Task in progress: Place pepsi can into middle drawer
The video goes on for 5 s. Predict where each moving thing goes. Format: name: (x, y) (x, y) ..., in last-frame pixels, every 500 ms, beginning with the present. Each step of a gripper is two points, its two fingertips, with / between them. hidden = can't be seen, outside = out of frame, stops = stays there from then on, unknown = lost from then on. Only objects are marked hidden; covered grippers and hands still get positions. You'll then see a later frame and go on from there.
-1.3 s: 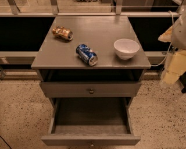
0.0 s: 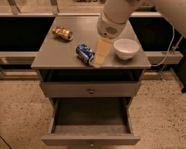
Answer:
blue pepsi can: (87, 55) (87, 55) (87, 55) (87, 55) (87, 56) (87, 57) (88, 65) (97, 91) (106, 110) (110, 115) (111, 116)
robot gripper with yellow fingers: (97, 66)/(101, 31) (85, 63)/(95, 32) (78, 62)/(93, 37) (76, 63)/(92, 42) (79, 64)/(90, 47) (82, 64)/(88, 52) (85, 74)/(89, 62) (97, 100)/(98, 87) (107, 118)/(105, 105) (111, 123)/(110, 110) (110, 124)/(111, 111)

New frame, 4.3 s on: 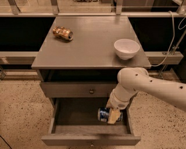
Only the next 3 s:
blue pepsi can: (110, 115) (111, 116) (114, 119) (117, 120) (116, 116) (113, 118) (110, 118)
robot gripper with yellow fingers: (111, 123)/(109, 110) (111, 123)/(110, 111) (112, 125)/(114, 114) (113, 125)/(117, 116) (111, 118)/(116, 112) (108, 118)/(114, 113) (104, 118)/(110, 114)

